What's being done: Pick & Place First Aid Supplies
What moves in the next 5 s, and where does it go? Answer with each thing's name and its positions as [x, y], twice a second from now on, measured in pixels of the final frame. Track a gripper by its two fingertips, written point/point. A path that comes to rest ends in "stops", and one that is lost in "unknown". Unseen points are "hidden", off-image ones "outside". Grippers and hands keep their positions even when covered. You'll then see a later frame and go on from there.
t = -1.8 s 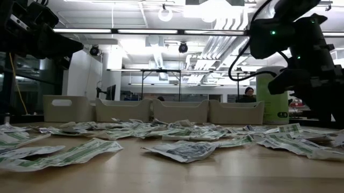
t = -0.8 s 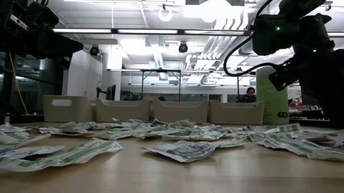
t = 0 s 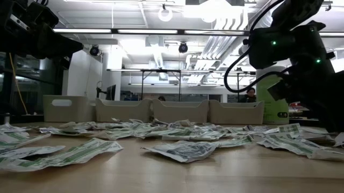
white bandage packet: [319, 132] [316, 129] [282, 113] [249, 98] [228, 88] hidden hidden hidden hidden hidden hidden
robot's right gripper: outside/[339, 139] [332, 137]/[332, 137] [278, 101]/[278, 101] [236, 85]/[236, 85] [234, 101]/[234, 101] [234, 110]/[234, 110] [233, 106]/[231, 105] [247, 89]/[246, 91] [269, 103]/[270, 106] [264, 125]/[269, 126] [265, 127]/[270, 127]

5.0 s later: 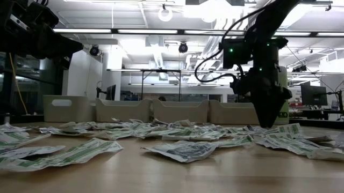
small white bandage packet: [267, 128] [267, 128] [266, 121] [264, 114] [258, 99] [231, 62] [208, 37] [190, 33] [164, 33] [153, 38] [152, 36]
robot's left gripper: [81, 47]/[81, 47] [81, 47]/[81, 47] [81, 47]/[81, 47] [81, 47]/[81, 47] [81, 47]/[81, 47] [87, 52]/[87, 52] [87, 52]/[87, 51] [86, 47]/[86, 47] [92, 28]/[91, 23] [103, 30]/[103, 19] [125, 31]/[129, 24]
robot's right gripper: [265, 127]/[270, 127] [264, 127]/[269, 128] [267, 133]/[271, 134] [268, 133]/[269, 133] [255, 104]/[255, 104] [221, 64]/[221, 64] [205, 37]/[205, 37] [188, 36]/[188, 36] [159, 27]/[159, 27] [152, 35]/[152, 35] [152, 33]/[152, 33]

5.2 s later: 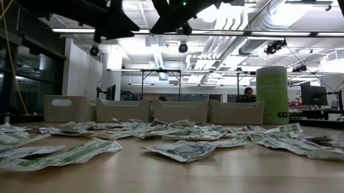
small white bandage packet: [152, 35] [154, 35] [153, 35] [152, 34] [152, 36] [147, 49] [140, 65] [133, 82] [127, 95] hidden hidden
robot's left gripper: [137, 34]/[142, 29] [147, 36]/[153, 33] [150, 38]/[157, 33] [153, 38]/[156, 35] [154, 38]/[154, 38] [147, 48]/[147, 48] [131, 78]/[131, 78] [124, 90]/[125, 90] [128, 94]/[128, 94] [130, 98]/[132, 97] [123, 88]/[128, 86]
robot's right gripper: [153, 33]/[153, 33] [155, 33]/[155, 33] [153, 32]/[153, 32] [150, 30]/[150, 30] [150, 31]/[150, 31] [164, 28]/[169, 31] [189, 46]/[194, 49] [194, 52]/[198, 55] [195, 54]/[200, 57] stops

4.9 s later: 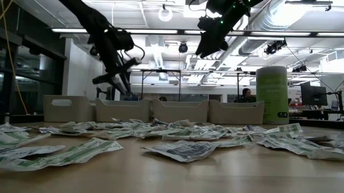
green-printed bandage packet: [258, 131] [258, 131] [258, 131] [258, 131] [258, 131] [258, 131] [258, 131] [258, 131] [257, 131] [255, 129] [225, 96]
robot's left gripper: [124, 94]/[129, 92] [103, 73]/[107, 71] [70, 89]/[76, 87] [67, 88]/[72, 85] [97, 82]/[100, 77] [87, 84]/[88, 79] [79, 82]/[82, 77] [81, 81]/[84, 76] [81, 82]/[84, 76] [82, 80]/[86, 75] [110, 62]/[112, 56]
robot's right gripper: [197, 55]/[201, 58] [198, 56]/[202, 59] [197, 55]/[200, 58] [205, 62]/[209, 66] [235, 77]/[238, 83] [260, 98]/[254, 103] [252, 117]/[243, 118] [255, 124]/[243, 124] [258, 132]/[248, 131] [256, 131]/[256, 130] [217, 90]/[217, 90]

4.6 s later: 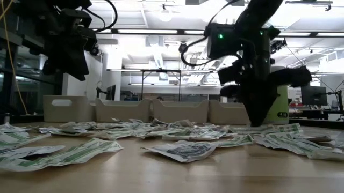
green-printed bandage packet: [254, 129] [218, 88] [181, 46] [158, 19] [156, 17] [155, 18] [150, 23] [138, 34] [118, 48] [99, 63] [81, 83]
robot's left gripper: [85, 79]/[88, 73] [116, 58]/[118, 52] [134, 31]/[136, 26] [145, 24]/[148, 20] [154, 20]/[157, 16] [155, 19]/[155, 18] [152, 24]/[153, 23] [140, 28]/[140, 28] [125, 34]/[125, 34] [89, 68]/[89, 68] [74, 83]/[74, 83]
robot's right gripper: [256, 127]/[256, 127] [207, 81]/[207, 81] [171, 40]/[171, 40] [160, 18]/[160, 18] [158, 19]/[158, 19] [158, 20]/[158, 20] [162, 11]/[166, 14] [183, 21]/[190, 25] [189, 31]/[196, 35] [192, 36]/[198, 39] [194, 41]/[200, 44]

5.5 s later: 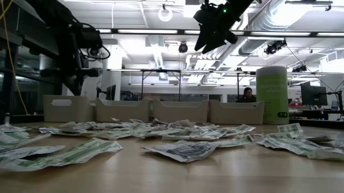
narrow bandage packet: [228, 128] [228, 128] [228, 128] [228, 128] [228, 128] [228, 128] [228, 128] [228, 128] [228, 128] [232, 114] [236, 100]
robot's left gripper: [77, 97]/[79, 97] [85, 93]/[91, 92] [100, 72]/[105, 69] [108, 65]/[113, 61] [108, 65]/[112, 62] [108, 65]/[112, 62] [107, 66]/[111, 63] stops
robot's right gripper: [196, 50]/[202, 53] [203, 55]/[209, 58] [225, 71]/[232, 73] [235, 88]/[244, 88] [246, 117]/[259, 119] [245, 129]/[258, 133] [239, 129]/[250, 132] [237, 133]/[246, 136] [241, 135]/[242, 135] [242, 116]/[242, 116] [243, 82]/[243, 82]

